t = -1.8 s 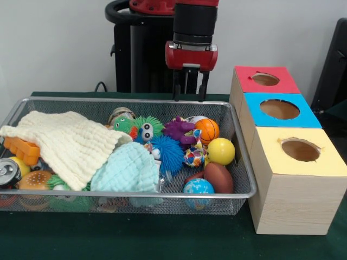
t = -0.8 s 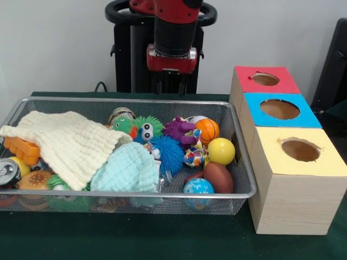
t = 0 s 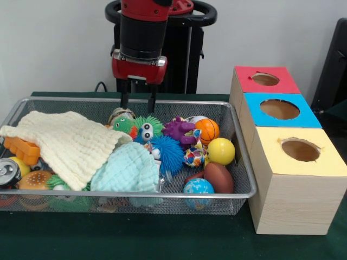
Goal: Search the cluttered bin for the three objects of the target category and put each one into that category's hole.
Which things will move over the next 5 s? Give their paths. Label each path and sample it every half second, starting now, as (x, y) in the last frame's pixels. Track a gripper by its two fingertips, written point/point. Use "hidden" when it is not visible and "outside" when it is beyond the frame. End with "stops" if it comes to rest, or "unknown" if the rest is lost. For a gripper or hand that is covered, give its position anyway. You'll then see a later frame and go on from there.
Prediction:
cream cloth: (69, 143) (69, 143) (69, 143) (62, 138) (61, 133) (69, 131) (85, 131) (106, 129) (123, 129) (139, 133) (153, 136)
light blue cloth: (127, 172) (127, 172) (127, 172) (126, 172) (126, 172) (127, 172) (128, 173) (128, 173) (128, 173) (132, 174) (138, 174)
gripper: (145, 110)/(125, 107) (114, 117)/(93, 113) (89, 136)/(69, 131) (72, 144)/(54, 140) (73, 150)/(64, 148) (83, 148)/(83, 148) (103, 136)/(103, 136) (124, 131)/(124, 131) (140, 134)/(140, 134) (156, 151)/(156, 151) (171, 163)/(171, 163)

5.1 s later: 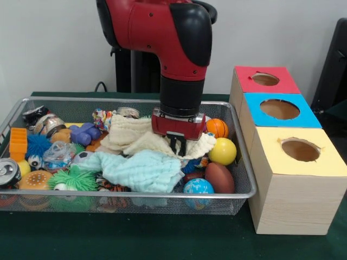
cream cloth: (156, 137) (161, 139) (167, 142) (171, 143) (170, 138) (168, 132) stops
gripper: (174, 164)/(174, 164) (179, 165)/(179, 165) (190, 167)/(190, 167) (198, 168)/(196, 167) (200, 165)/(182, 161) (209, 139)/(190, 136) (204, 133)/(185, 129) (198, 135)/(180, 129) (194, 118)/(176, 111) (180, 111)/(161, 103) (133, 126)/(115, 118)

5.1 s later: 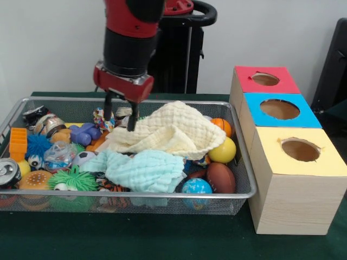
gripper: (129, 126)/(111, 119) (88, 124)/(71, 117) (83, 126)/(66, 120) (91, 127)/(74, 122) (87, 127)/(69, 123) (83, 130)/(65, 126) (77, 131)/(59, 127) (66, 128)/(49, 124) (65, 131)/(48, 128) (68, 137)/(52, 133) (67, 138)/(58, 136)

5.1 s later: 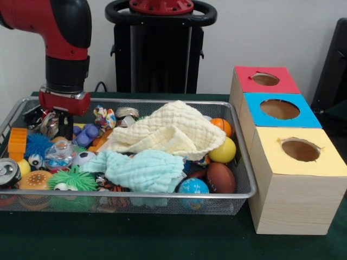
brown plush bear: (61, 140) (66, 140) (83, 119) (97, 99) (150, 96) (221, 93) (274, 85) (275, 83) (274, 68) (279, 55) (268, 56)
gripper: (64, 139)/(64, 139) (72, 136)/(72, 136) (84, 110)/(84, 110) (94, 87)/(94, 87) (153, 87)/(153, 87) (238, 82)/(238, 82) (276, 76)/(276, 76) (273, 75)/(273, 75) (275, 59)/(275, 59) (281, 45)/(281, 45) (265, 48)/(265, 48)

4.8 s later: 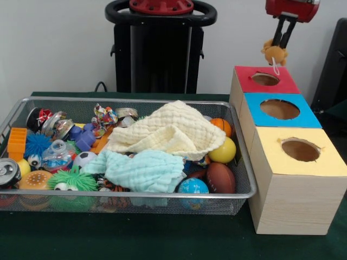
brown plush bear: (274, 54) (257, 61) (247, 67) (254, 69) (268, 69) (270, 69) (267, 72) (267, 75) (270, 74) (272, 75) (269, 76)
gripper: (274, 45)/(274, 45) (256, 52)/(256, 52) (244, 61)/(244, 61) (254, 64)/(254, 64) (269, 62)/(269, 62) (267, 60)/(267, 60) (266, 65)/(266, 65) (265, 71)/(265, 71) (268, 69)/(268, 69) (272, 68)/(272, 68) (268, 72)/(268, 72)

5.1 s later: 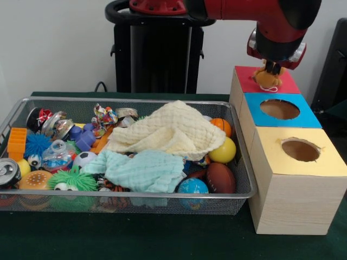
brown plush bear: (268, 76) (266, 67) (265, 63) (264, 62) (262, 61) (257, 68) (258, 71) (265, 73) hidden hidden hidden
gripper: (268, 70)/(268, 70) (265, 59)/(265, 59) (264, 57)/(264, 57) (263, 55)/(263, 55) (261, 55)/(261, 55) (260, 67)/(253, 65) (277, 70)/(260, 66) (291, 67)/(273, 63) (292, 51)/(274, 47) (284, 37)/(266, 34) (256, 58)/(238, 55)

